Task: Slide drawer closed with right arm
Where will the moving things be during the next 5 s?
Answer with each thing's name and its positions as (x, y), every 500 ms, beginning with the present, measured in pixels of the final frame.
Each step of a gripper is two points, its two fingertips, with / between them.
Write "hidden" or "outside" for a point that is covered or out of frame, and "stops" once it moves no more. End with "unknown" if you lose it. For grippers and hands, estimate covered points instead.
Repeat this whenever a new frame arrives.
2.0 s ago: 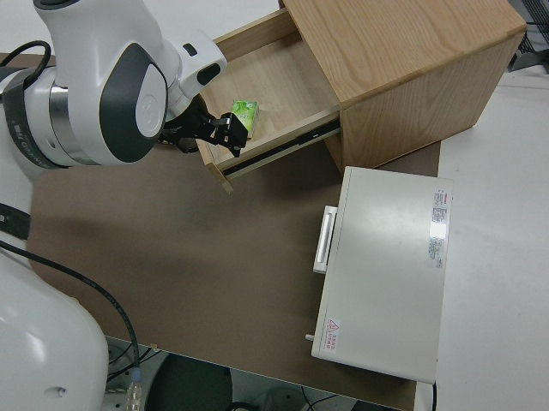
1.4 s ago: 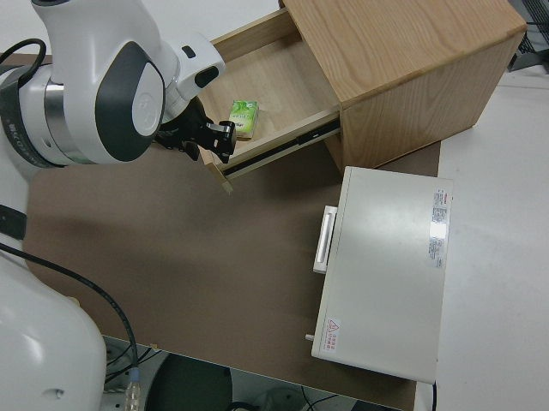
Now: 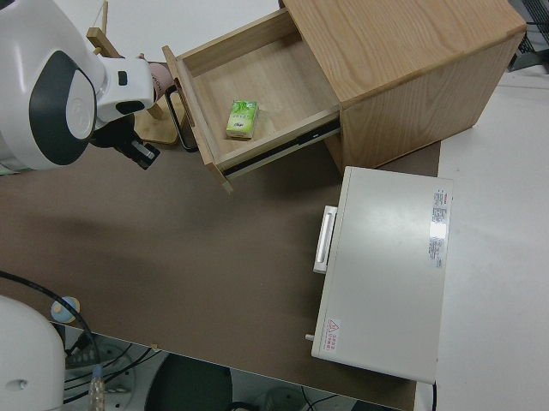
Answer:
robot's right gripper: (147, 166)/(147, 166) (116, 164)/(116, 164) (119, 170)/(119, 169) (123, 181)/(122, 181) (139, 189)/(139, 189) (153, 189)/(153, 188) (171, 183)/(171, 183) (187, 171)/(187, 171) (191, 166)/(191, 166) (189, 160)/(189, 160) (188, 149)/(188, 148)

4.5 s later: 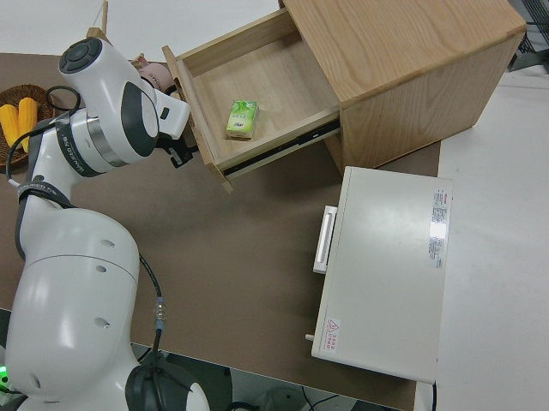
wooden drawer with black handle: (255, 99) (262, 96) (270, 92) (283, 86) (299, 79) (317, 71) (336, 63) (352, 55) (359, 52) (366, 49) (370, 47)
green tissue pack: (243, 119) (250, 115) (258, 112) (271, 106) (287, 99) hidden hidden hidden hidden hidden hidden
robot's right gripper: (189, 159)/(189, 159) (188, 148)/(188, 148) (196, 143)/(196, 143) (215, 135)/(215, 135) (229, 125)/(229, 125) (249, 114)/(249, 114) (266, 107)/(266, 107) (285, 103)/(285, 103) (302, 105)/(301, 105) (302, 104)/(301, 104) (273, 91)/(273, 91)

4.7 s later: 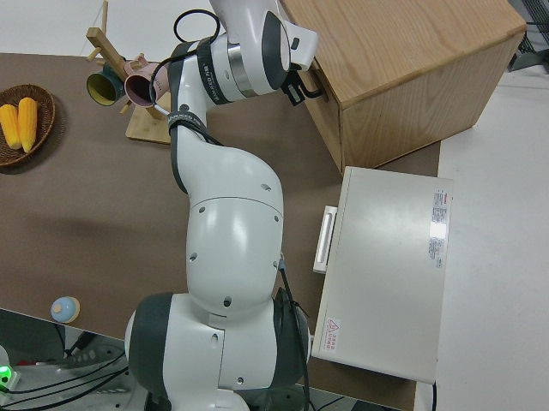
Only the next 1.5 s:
robot's right gripper: (299, 99)/(299, 99) (254, 98)/(253, 97) (250, 120)/(225, 113) (258, 125)/(212, 123)

